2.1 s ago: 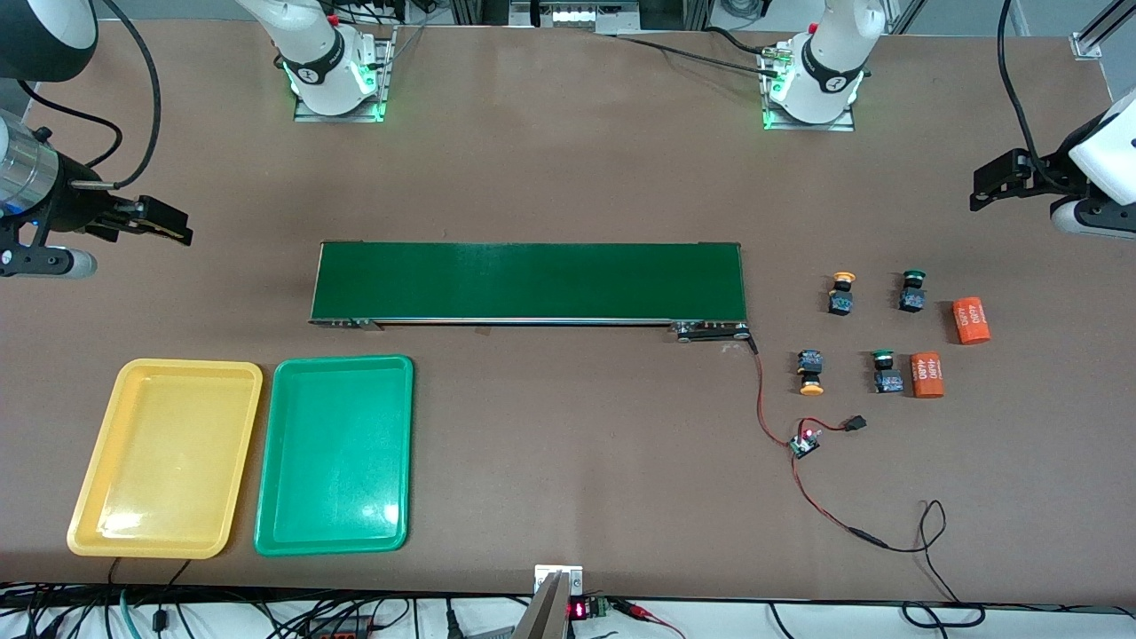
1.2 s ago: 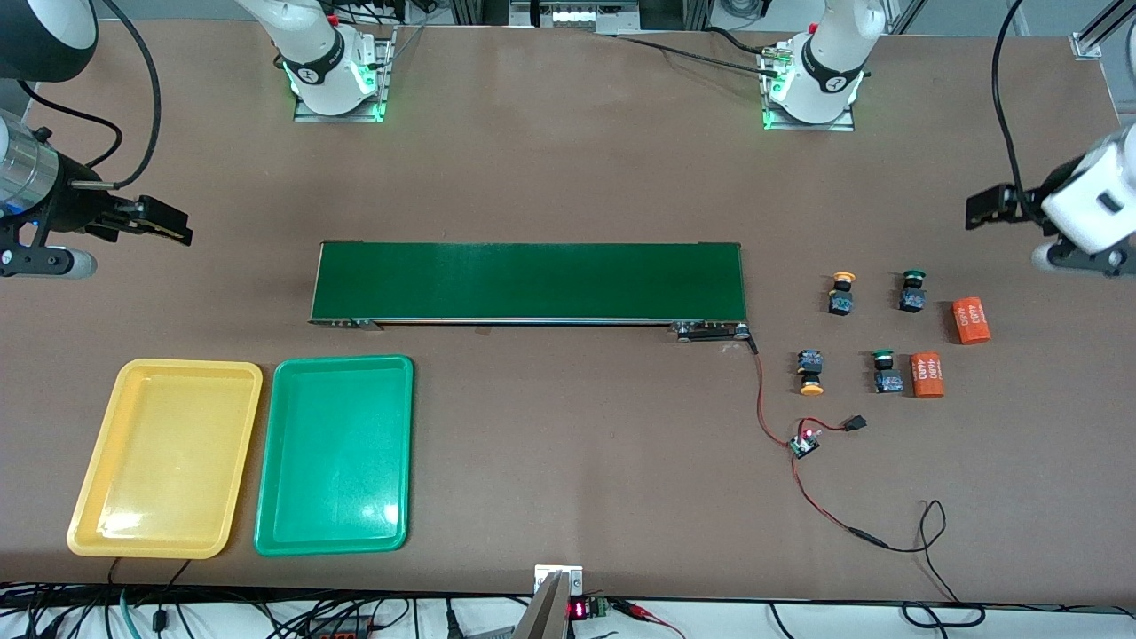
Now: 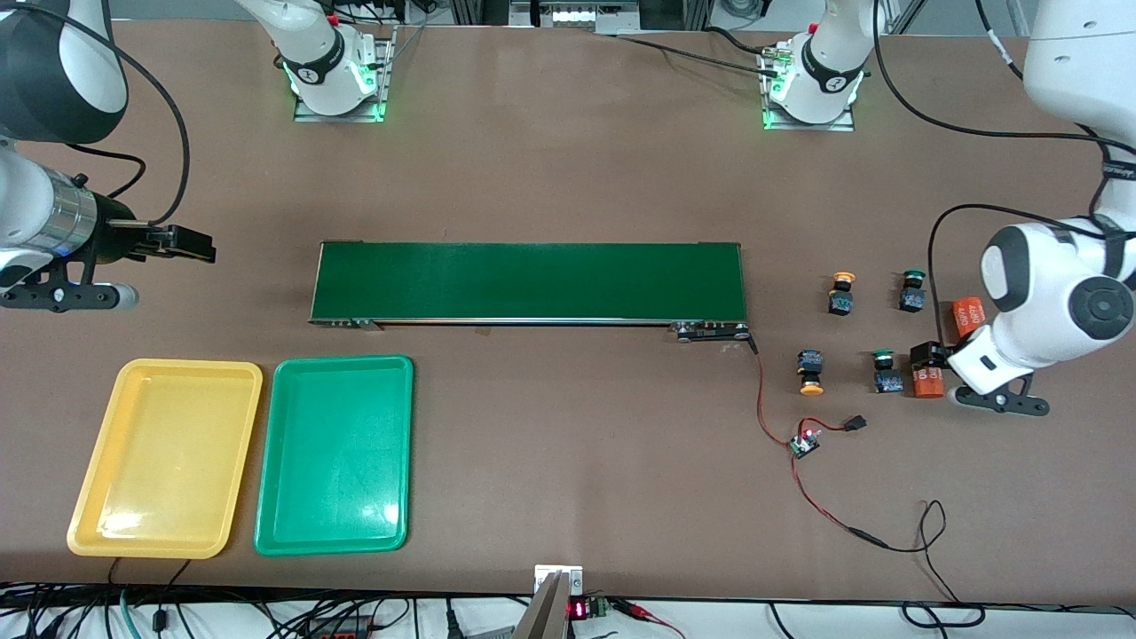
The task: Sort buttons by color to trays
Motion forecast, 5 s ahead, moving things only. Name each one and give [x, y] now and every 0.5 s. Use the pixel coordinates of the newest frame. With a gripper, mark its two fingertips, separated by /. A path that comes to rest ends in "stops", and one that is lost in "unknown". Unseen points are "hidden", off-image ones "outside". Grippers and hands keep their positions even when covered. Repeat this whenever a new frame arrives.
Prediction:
orange cylinder: [927, 375] [927, 375] [927, 375] hidden hidden hidden hidden [704, 272] [693, 272] [683, 272] [672, 272]
robot's left gripper: [917, 366]/[969, 374] [920, 371]/[968, 379] [910, 372]/[940, 376] [922, 365]/[949, 369] [849, 314]/[876, 326] [749, 271]/[763, 296] [707, 264]/[710, 289] [709, 254]/[712, 294] [765, 265]/[780, 314] [873, 294]/[917, 329] [954, 303]/[1005, 319]
robot's right gripper: [147, 255]/[210, 256] [171, 247]/[233, 247] [207, 222]/[264, 222] [224, 222]/[281, 219] stops

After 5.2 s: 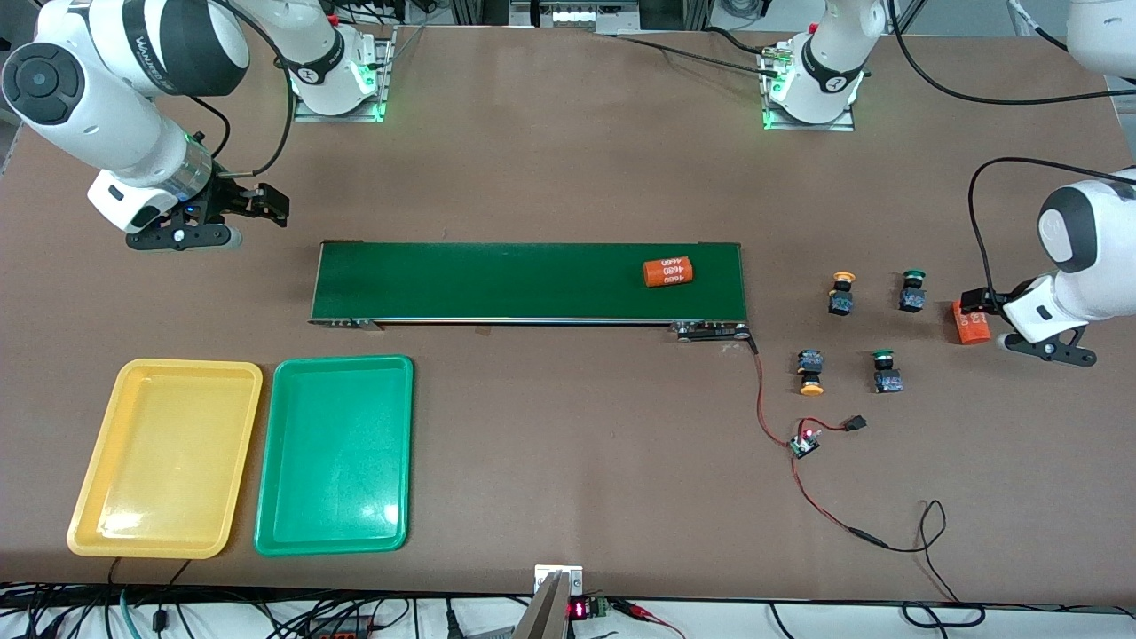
orange cylinder: [667, 272] [657, 272] [648, 272] [637, 272] [627, 272] [617, 273] [607, 273] [598, 273] [587, 275] [577, 275] [567, 275]
orange cylinder: [971, 319] [971, 319] [971, 319] [963, 307] [874, 295] [785, 284] [701, 273] [697, 273] [686, 275] [676, 274] [666, 274]
robot's left gripper: [964, 311]/[1016, 322] [948, 316]/[997, 319] [953, 321]/[979, 323] [943, 305]/[970, 309] [840, 274]/[863, 290] [738, 254]/[750, 279] [702, 265]/[707, 289] [702, 254]/[710, 299] [761, 257]/[786, 303] [848, 291]/[896, 323] [888, 348]/[941, 366]

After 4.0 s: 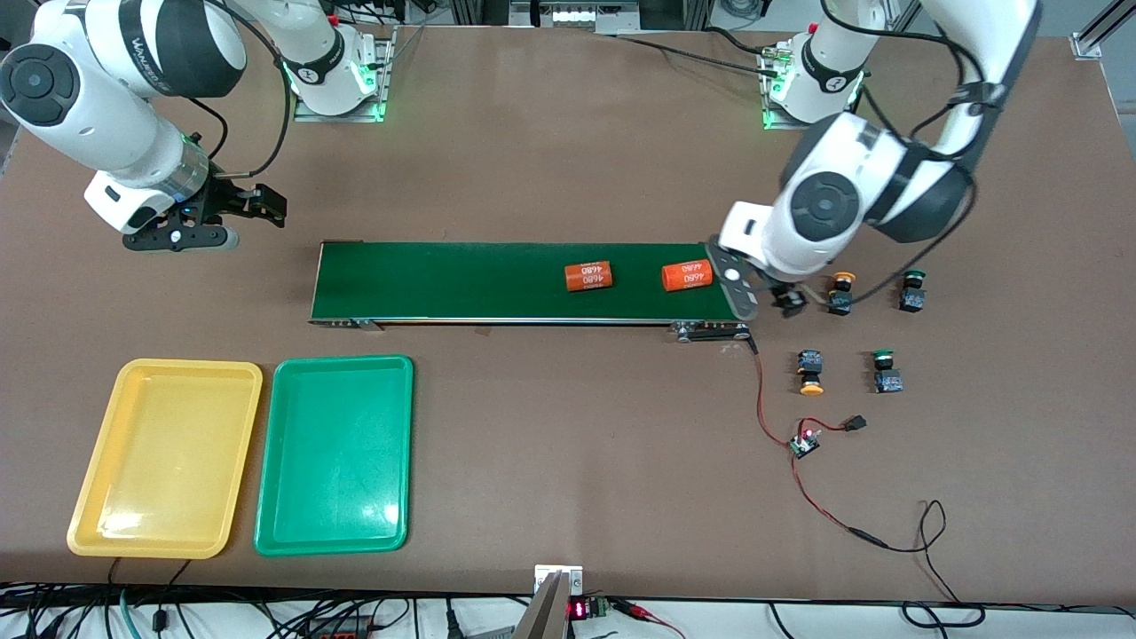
orange cylinder: [588, 275] [578, 275] [567, 275] [557, 275] [547, 275] [538, 275] [527, 275] [516, 275] [505, 275] [495, 275] [484, 275]
orange cylinder: [687, 275] [677, 275] [667, 274] [657, 273] [647, 273] [637, 273] [626, 273] [615, 273] [605, 273] [594, 273] [584, 273]
green push button: [886, 371] [886, 371] [886, 371] [886, 371] [886, 371] [878, 364] [836, 326] [782, 308] [727, 290] [688, 279] [679, 279]
robot's left gripper: [755, 255]/[779, 302] [842, 289]/[889, 323] [889, 344]/[942, 362] [873, 365]/[920, 379] [858, 367]/[899, 375] [875, 379]/[895, 382] [822, 323]/[843, 329] [706, 288]/[726, 292] [685, 279]/[713, 284] [707, 274]/[757, 279] [816, 301]/[867, 292]
robot's right gripper: [221, 226]/[278, 223] [221, 226]/[278, 223] [221, 226]/[278, 223] [221, 226]/[278, 223] [221, 226]/[278, 223] [222, 226]/[279, 223] [222, 227]/[279, 223] [222, 227]/[279, 223] [222, 227]/[279, 223] [222, 227]/[279, 224] [269, 228]/[324, 229]

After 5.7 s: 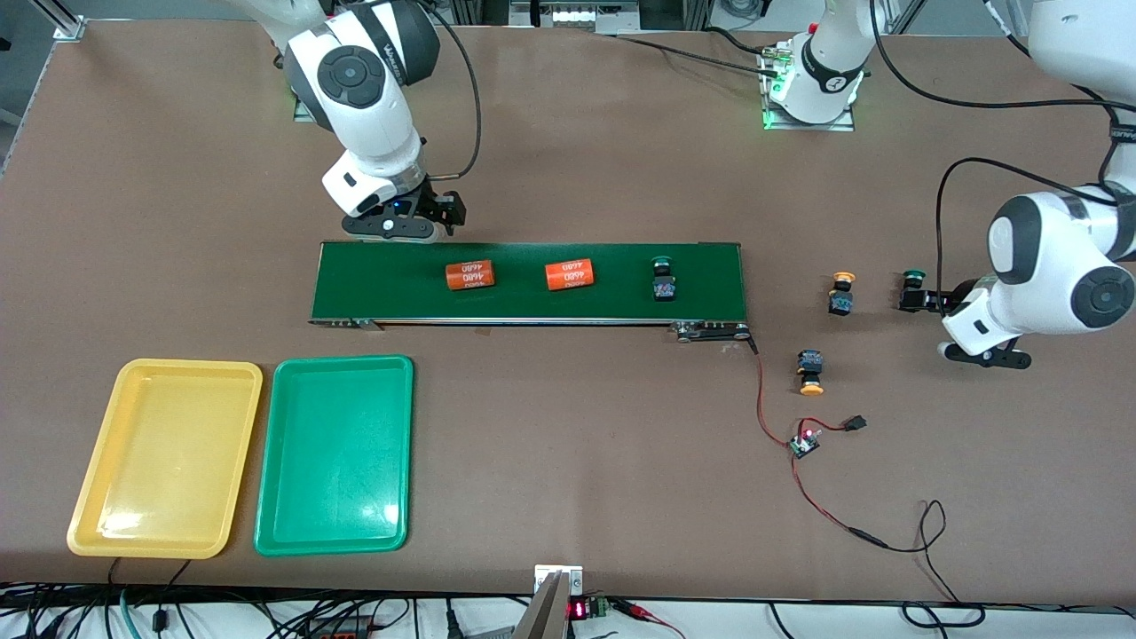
orange cylinder: [469, 275] [460, 275] [450, 275] [440, 275] [430, 275] [419, 275] [409, 275] [399, 275] [388, 273] [376, 273] [365, 273]
orange cylinder: [568, 273] [559, 273] [548, 273] [539, 273] [529, 273] [519, 273] [508, 273] [497, 273] [485, 273] [476, 273] [465, 273]
green push button: [662, 279] [653, 279] [642, 279] [633, 279] [624, 279] [614, 279] [603, 279] [593, 279] [581, 279] [570, 279] [559, 279]
green push button: [912, 291] [912, 291] [912, 291] [909, 293] [868, 293] [762, 287] [710, 281] [697, 279] [686, 279] [676, 279] [665, 279]
robot's left gripper: [907, 303]/[957, 309] [893, 304]/[939, 314] [894, 301]/[917, 306] [909, 298]/[929, 303] [848, 309]/[869, 316] [743, 303]/[763, 308] [694, 292]/[713, 295] [697, 290]/[745, 297] [790, 328]/[844, 330] [806, 364]/[857, 369] [782, 360]/[825, 366]
robot's right gripper: [396, 228]/[448, 232] [399, 236]/[451, 240] [399, 237]/[451, 240] [397, 238]/[450, 242] [391, 240]/[444, 245] [386, 242]/[439, 247] [392, 246]/[444, 251] [438, 242]/[489, 246] [462, 249]/[511, 254] [482, 252]/[531, 255] [495, 256]/[543, 258]

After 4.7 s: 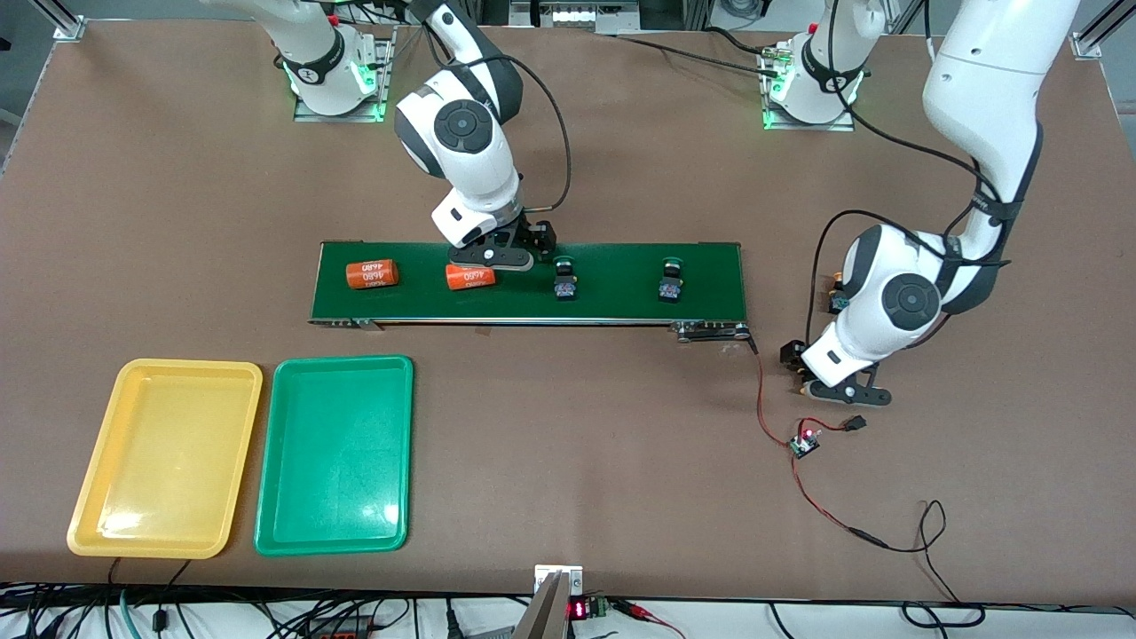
orange cylinder: [371, 273] [360, 273] [351, 273] [341, 273] [331, 273] [320, 271] [307, 270] [280, 289] [264, 302] stops
orange cylinder: [470, 273] [460, 273] [449, 273] [439, 273] [430, 273] [419, 273] [408, 273] [399, 272] [388, 272] [378, 272] [367, 272]
green push button: [564, 279] [554, 279] [545, 279] [535, 282] [526, 285] [443, 314] [317, 361] [307, 393] [312, 417] stops
green push button: [671, 279] [660, 279] [650, 279] [640, 279] [630, 279] [620, 279] [610, 279] [599, 279] [589, 279] [578, 279] [568, 279]
yellow push button: [809, 373] hidden hidden hidden hidden hidden [694, 293] [684, 293] [674, 293] [663, 293] [653, 293]
robot's left gripper: [790, 365]/[837, 371] [789, 360]/[817, 364] [800, 353]/[822, 356] [718, 298]/[740, 297] [692, 282]/[713, 281] [690, 281]/[714, 279] [693, 301]/[744, 295] [790, 308]/[846, 310] [827, 296]/[877, 302] [815, 304]/[860, 312] [818, 300]/[849, 306]
robot's right gripper: [491, 254]/[539, 257] [496, 256]/[544, 259] [504, 258]/[552, 260] [513, 270]/[556, 270] [525, 276]/[541, 276] [458, 299]/[477, 300] [312, 355]/[331, 356] [295, 394]/[313, 394] [291, 412]/[323, 409] [297, 381]/[348, 377] [394, 275]/[444, 275]

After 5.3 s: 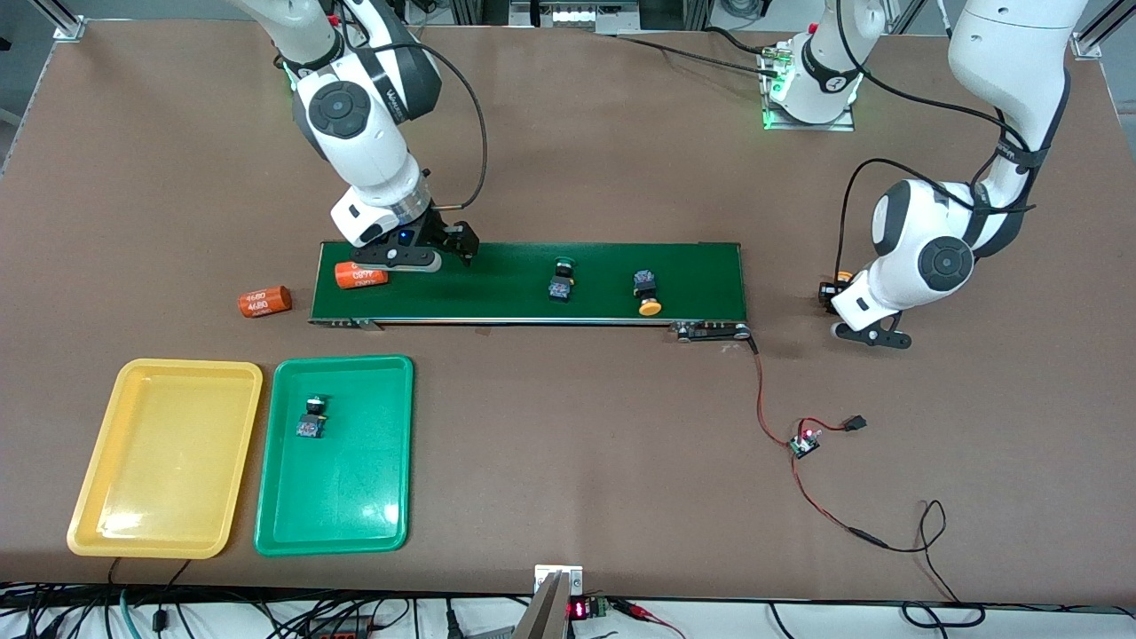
orange cylinder: [264, 302] [264, 302] [264, 302] [264, 302] [264, 302] [261, 303] [249, 310] [250, 317] [251, 323] stops
orange cylinder: [360, 273] [351, 272] [341, 272] [331, 272] [319, 272] [306, 274] [286, 282] [286, 272] stops
green push button: [561, 279] [551, 279] [541, 279] [531, 279] [520, 279] [511, 279] [499, 279] [492, 279] [469, 289] [414, 316] [380, 334]
yellow push button: [646, 293] [636, 293] [626, 293] [615, 293] [605, 293] [596, 293] [584, 293] [574, 293] [564, 293] [555, 293] [548, 293]
yellow push button: [841, 293] [833, 301] [760, 294] [714, 287] [707, 288] [697, 288] [687, 288] [677, 288] [667, 288] [656, 288] [650, 288]
robot's left gripper: [826, 303]/[846, 306] [841, 316]/[862, 320] [736, 302]/[757, 304] [701, 297]/[724, 298] [702, 305]/[753, 307] [780, 296]/[838, 299] [827, 254]/[885, 253] [909, 222]/[976, 221] [909, 197]/[978, 201] [906, 205]/[975, 210] [903, 213]/[972, 218]
robot's right gripper: [416, 261]/[465, 264] [444, 259]/[493, 265] [439, 269]/[488, 273] [439, 269]/[488, 273] [452, 263]/[501, 266] [463, 270]/[511, 272] [466, 273]/[513, 275] [475, 283]/[506, 284] [469, 294]/[491, 295] [422, 311]/[446, 312] [355, 359]/[380, 360]

